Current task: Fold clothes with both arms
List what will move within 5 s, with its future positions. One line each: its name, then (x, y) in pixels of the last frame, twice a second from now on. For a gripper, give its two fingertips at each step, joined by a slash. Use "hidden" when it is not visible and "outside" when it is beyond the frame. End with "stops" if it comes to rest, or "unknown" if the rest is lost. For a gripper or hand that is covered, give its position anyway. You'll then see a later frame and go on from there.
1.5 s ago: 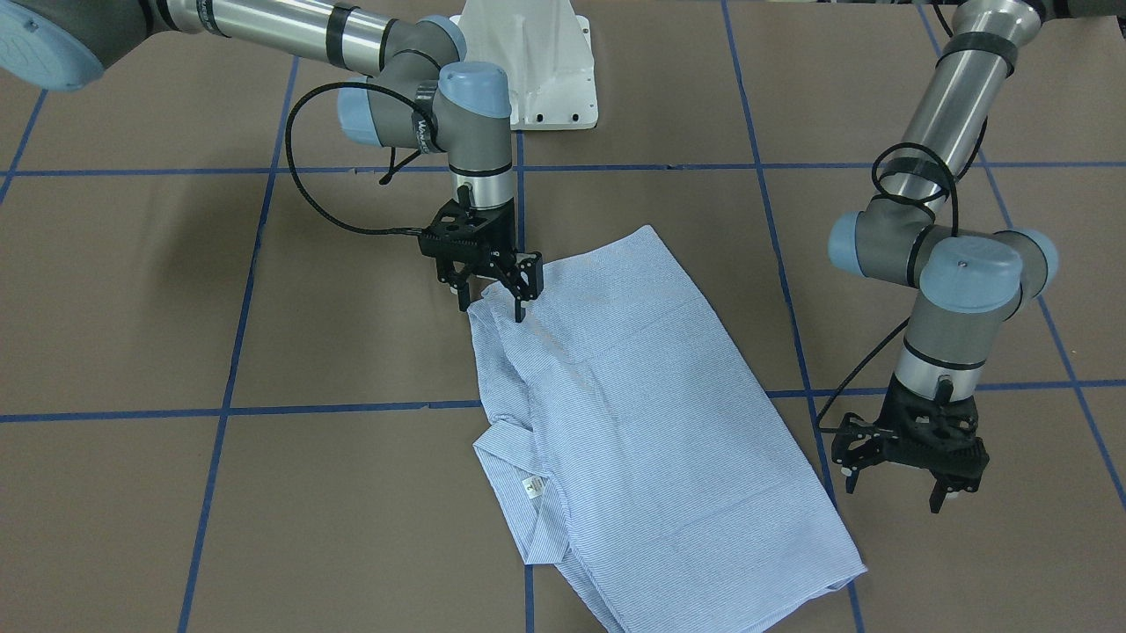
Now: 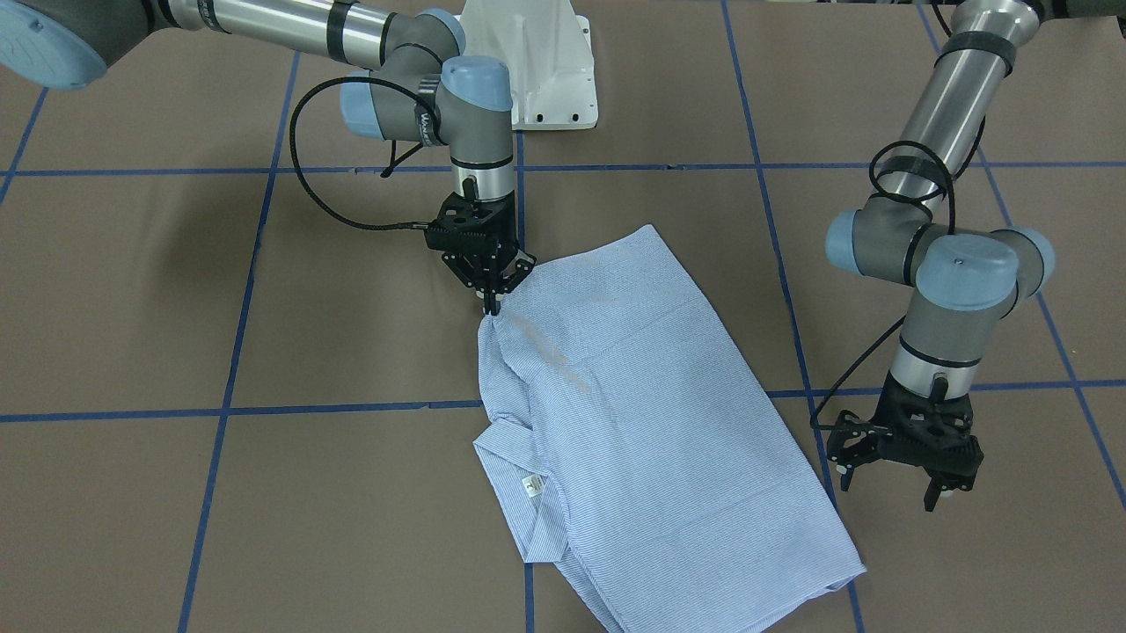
light blue shirt: (649, 450) (648, 447) (646, 444) (646, 443) (646, 443) (646, 443) (646, 443) (646, 443) (626, 428) (590, 401) (563, 367)
robot's left gripper: (924, 505)/(847, 486) (852, 431)/(785, 412) (728, 291)/(678, 281) (675, 250)/(634, 246) (669, 241)/(630, 240) (662, 229)/(629, 229) (656, 229)/(630, 230) (656, 231)/(636, 232) (647, 232)/(647, 232) (630, 213)/(630, 212) (611, 143)/(610, 143)
robot's right gripper: (494, 312)/(493, 311) (497, 294)/(495, 294) (496, 294)/(495, 294) (498, 294)/(496, 293) (497, 294)/(496, 294) (498, 293)/(497, 293) (498, 293)/(496, 293) (499, 293)/(497, 293) (497, 293)/(495, 293) (464, 263)/(462, 263) (438, 155)/(436, 155)

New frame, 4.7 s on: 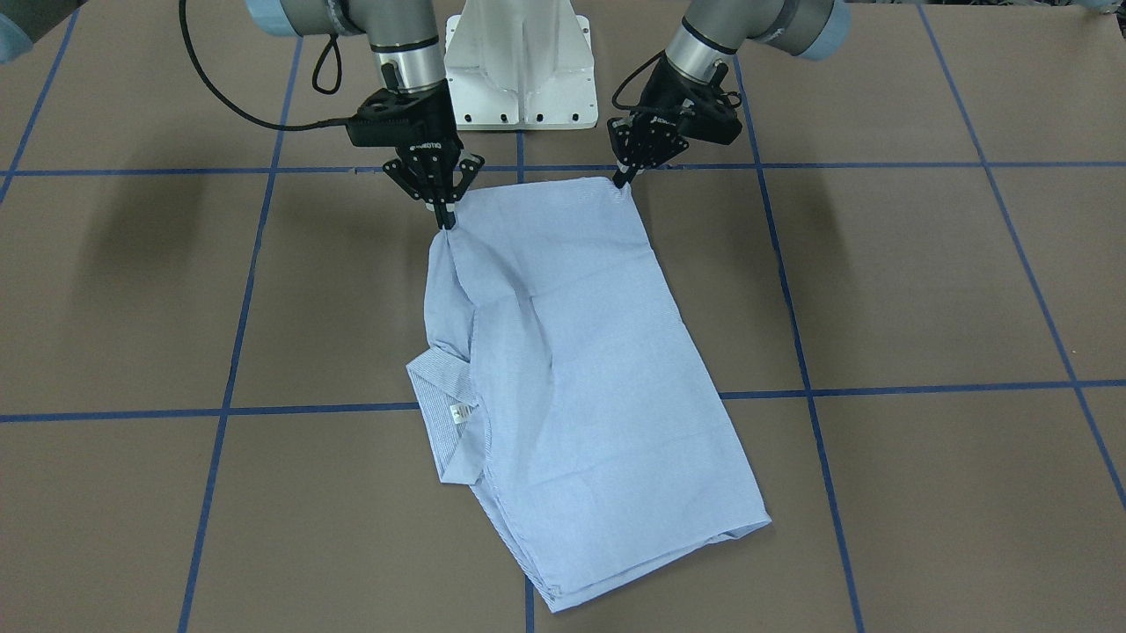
light blue shirt: (575, 390) (554, 352) (534, 314) (513, 276) (515, 293) (517, 312) (517, 322) stops
robot's left gripper: (620, 189)/(619, 189) (609, 108)/(609, 108) (612, 95)/(612, 95) (608, 171)/(607, 171) (629, 276)/(629, 276) (628, 355)/(627, 355) (628, 376)/(620, 376) (698, 330)/(639, 318) (857, 267)/(778, 249) (1082, 247)/(990, 222) outside/(1099, 188)
robot's right gripper: (450, 227)/(448, 227) (427, 104)/(426, 104) (413, 98)/(412, 98) (424, 167)/(422, 167) (441, 275)/(439, 275) (450, 362)/(448, 361) (458, 375)/(437, 371) (431, 350)/(365, 346) (237, 331)/(153, 340) outside outside

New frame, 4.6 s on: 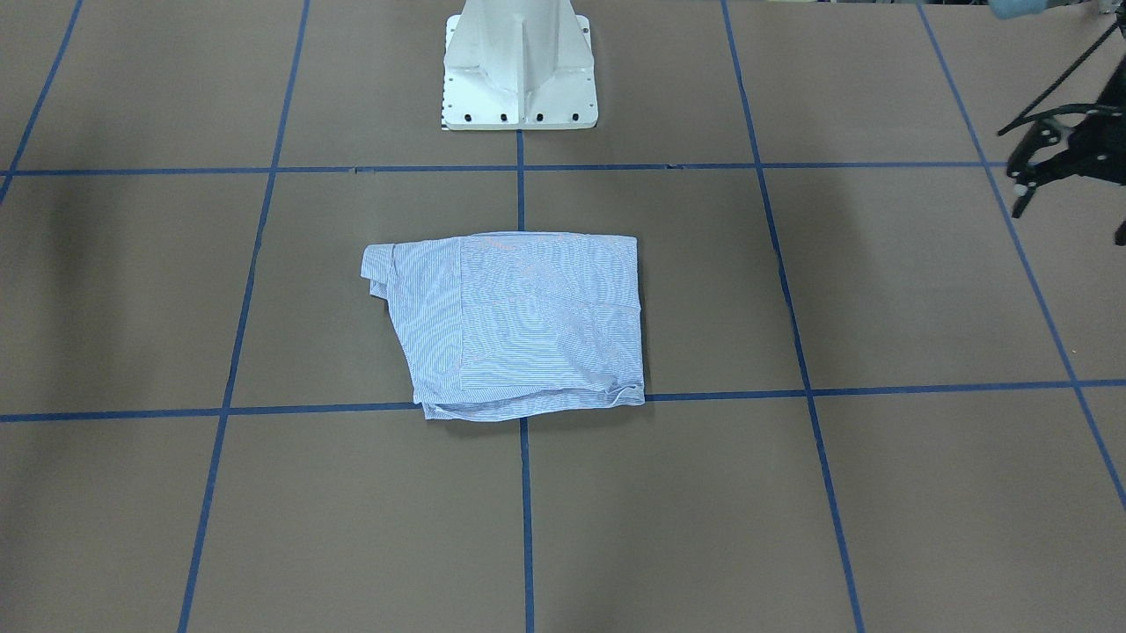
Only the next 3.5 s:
robot's left gripper: (1107, 242)/(1013, 217) outside/(1102, 188) outside/(1083, 176) outside/(1124, 188) outside stops

